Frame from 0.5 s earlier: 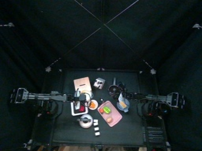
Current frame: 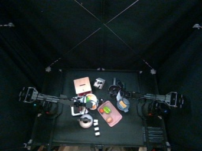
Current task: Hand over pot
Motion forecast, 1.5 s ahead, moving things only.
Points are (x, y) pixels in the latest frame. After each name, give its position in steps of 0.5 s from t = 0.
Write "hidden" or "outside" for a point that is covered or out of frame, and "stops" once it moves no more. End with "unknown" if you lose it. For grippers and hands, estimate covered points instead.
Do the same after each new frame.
light blue toy pot: (91, 99) (98, 104) (101, 107) (102, 107)
robot's left gripper: (91, 108) (97, 113) (100, 116) (100, 116)
robot's right gripper: (111, 95) (107, 101) (105, 104) (106, 104)

